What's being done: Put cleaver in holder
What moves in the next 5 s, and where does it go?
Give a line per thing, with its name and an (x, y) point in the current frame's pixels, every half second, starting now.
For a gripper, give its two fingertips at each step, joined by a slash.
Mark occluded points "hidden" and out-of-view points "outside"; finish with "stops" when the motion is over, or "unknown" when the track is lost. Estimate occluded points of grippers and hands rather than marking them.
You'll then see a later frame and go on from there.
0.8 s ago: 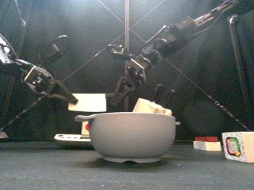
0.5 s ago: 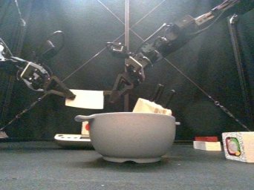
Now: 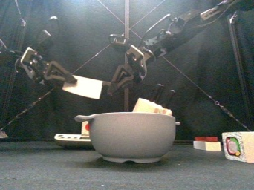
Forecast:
cleaver with black handle: (88, 87) (96, 75) (114, 69) (137, 65) (155, 61) (162, 64) (164, 73) (165, 82) (164, 85) (162, 87) (160, 89)
left gripper: (77, 81)/(74, 82) (70, 66)/(70, 70) (69, 64)/(69, 69) (71, 68)/(71, 71) (77, 74)/(76, 77) (81, 77)/(80, 79) (81, 77)/(80, 80) stops
right gripper: (109, 94)/(112, 92) (120, 73)/(123, 72) (137, 61)/(140, 61) (156, 53)/(159, 53) (173, 44)/(177, 45) (180, 46)/(184, 46) (180, 56)/(184, 56) (181, 66)/(185, 66) (179, 69)/(184, 68) (178, 70)/(182, 69) (173, 71)/(177, 71)

